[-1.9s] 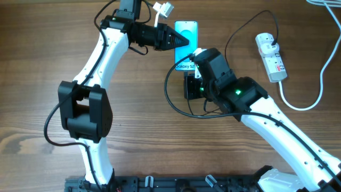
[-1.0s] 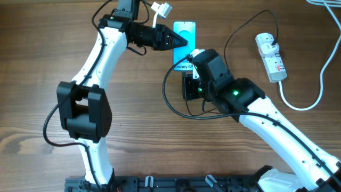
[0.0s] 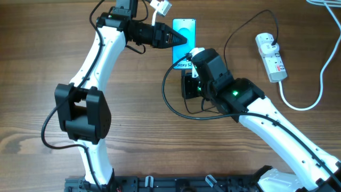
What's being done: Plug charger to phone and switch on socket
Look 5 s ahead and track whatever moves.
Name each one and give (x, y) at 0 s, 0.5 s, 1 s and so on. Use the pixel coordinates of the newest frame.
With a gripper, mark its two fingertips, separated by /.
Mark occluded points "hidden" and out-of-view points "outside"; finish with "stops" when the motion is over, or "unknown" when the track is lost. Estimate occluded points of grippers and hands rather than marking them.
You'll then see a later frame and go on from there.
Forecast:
phone with turquoise screen: (184, 44) (186, 49) (188, 53) (189, 55) (184, 58) (175, 70) (173, 74) (178, 78) (179, 80) (182, 80) (182, 79)
black charger cable: (228, 66) (228, 67) (228, 69) (227, 70) (225, 71) (222, 75) (225, 75) (228, 77) (229, 77) stops
robot's left gripper: (187, 42)/(187, 42) (186, 43)/(186, 43) (186, 43)/(186, 43) (193, 54)/(193, 54) (181, 52)/(181, 52) (176, 68)/(177, 68) (174, 71)/(174, 71) (180, 77)/(180, 77) (172, 77)/(177, 76) (166, 78)/(178, 75) (135, 57)/(158, 54)
robot's right gripper: (184, 78)/(184, 78) (183, 78)/(184, 78) (183, 78)/(184, 78) (187, 55)/(191, 55) (192, 68)/(213, 68) (216, 71)/(237, 76) (216, 74)/(240, 79) (215, 75)/(238, 80) (214, 75)/(238, 81) (212, 76)/(238, 81) (239, 63)/(268, 72)

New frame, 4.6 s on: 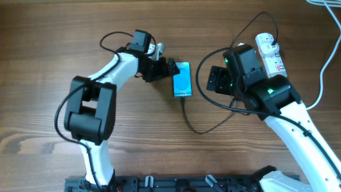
robot's left gripper: (160, 77)/(178, 73) (127, 55)/(152, 53) (111, 77)/(140, 75) stops
robot's right gripper: (212, 76)/(239, 81) (247, 59)/(275, 69) (265, 48)/(291, 63) (278, 43)/(297, 63) (288, 44)/(303, 67) (290, 49)/(304, 71) (288, 56)/(301, 76) (284, 51)/(299, 71) (282, 54)/(297, 73) (282, 56)/(296, 75) (279, 54)/(294, 73)

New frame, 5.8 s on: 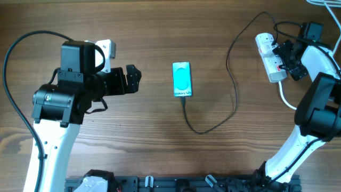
robot's right gripper: (279, 55)/(294, 73) (277, 56)/(292, 74) (273, 58)/(288, 76) (288, 49)/(306, 71) (285, 67)/(306, 90) (265, 84)/(291, 103) (274, 100)/(299, 118) (275, 101)/(301, 120) (259, 89)/(289, 93) (239, 100)/(269, 92) (236, 102)/(265, 94)

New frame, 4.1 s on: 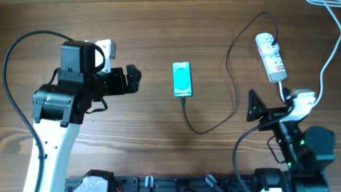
robot's left gripper: (111, 77)/(139, 75) (111, 77)/(139, 75) (111, 77)/(139, 75) (111, 77)/(139, 75) (111, 77)/(139, 75) (111, 77)/(139, 75) (111, 77)/(139, 75) (111, 77)/(139, 75) (110, 81)/(139, 78) (104, 93)/(132, 91) (94, 113)/(121, 110)
robot's right gripper: (250, 92)/(280, 88) (239, 100)/(268, 93) (236, 102)/(265, 94) (238, 101)/(267, 95) (244, 99)/(274, 96) stops

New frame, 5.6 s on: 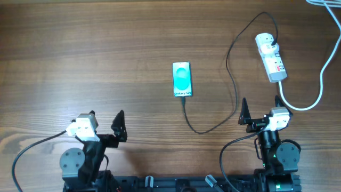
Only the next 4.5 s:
robot's left gripper: (95, 112)/(121, 111) (91, 104)/(120, 105) (88, 103)/(117, 103) (83, 100)/(113, 99) (85, 101)/(113, 99) (84, 103)/(113, 101) stops

